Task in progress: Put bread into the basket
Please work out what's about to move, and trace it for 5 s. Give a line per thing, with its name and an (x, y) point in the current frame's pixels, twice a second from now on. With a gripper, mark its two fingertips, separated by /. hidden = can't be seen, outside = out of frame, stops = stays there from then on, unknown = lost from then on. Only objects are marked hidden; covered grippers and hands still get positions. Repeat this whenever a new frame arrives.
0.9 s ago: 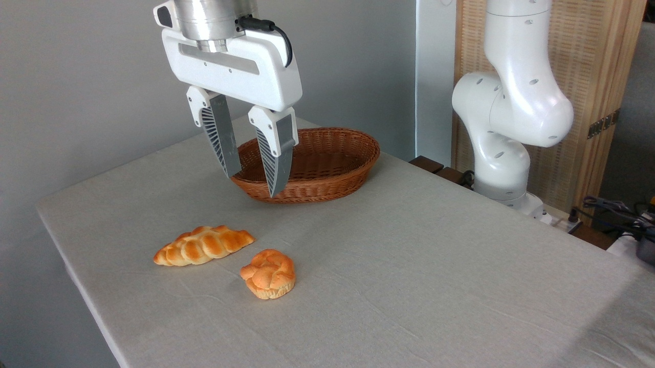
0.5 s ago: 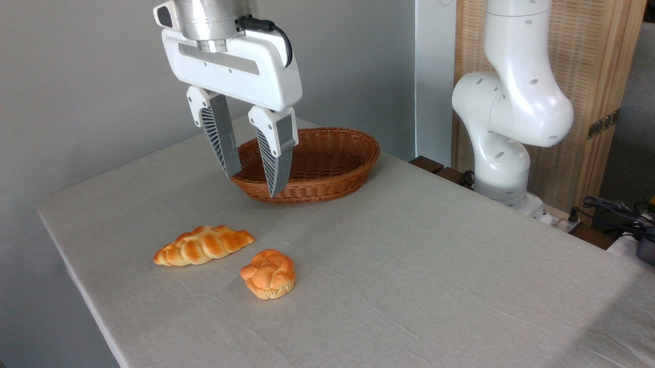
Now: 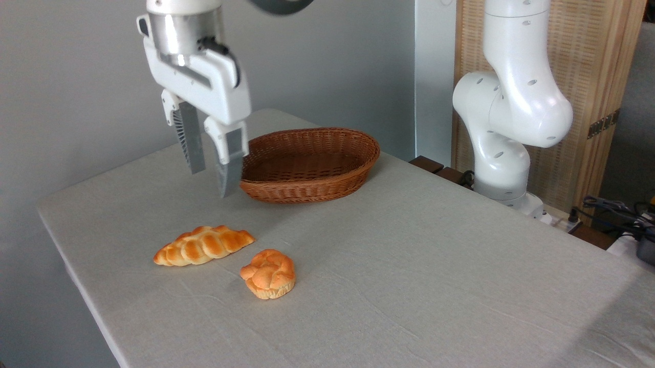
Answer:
long croissant bread: (204, 245) (202, 242) (201, 239) (200, 238) (200, 241) (200, 242) (199, 241) (204, 210) (214, 158) (289, 120) (299, 155)
robot gripper: (195, 174)/(225, 198) (199, 196)/(220, 223) (203, 219)/(215, 249) (205, 234)/(211, 262) (205, 239)/(210, 258) (205, 241)/(209, 255) (204, 240)/(208, 253) (209, 209)/(216, 220) (218, 157)/(229, 167) (291, 119)/(296, 128) (292, 142)/(298, 156)

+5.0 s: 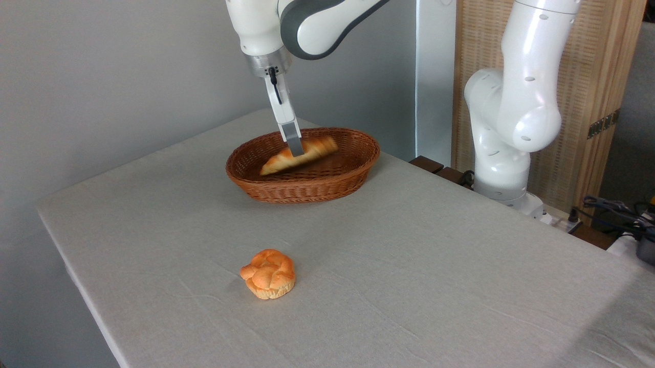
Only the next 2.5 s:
robot gripper: (292, 142)/(298, 156) (278, 128)/(286, 150) (246, 106)/(262, 134) (249, 140)/(277, 165) (243, 161)/(274, 182) (228, 167)/(259, 188)

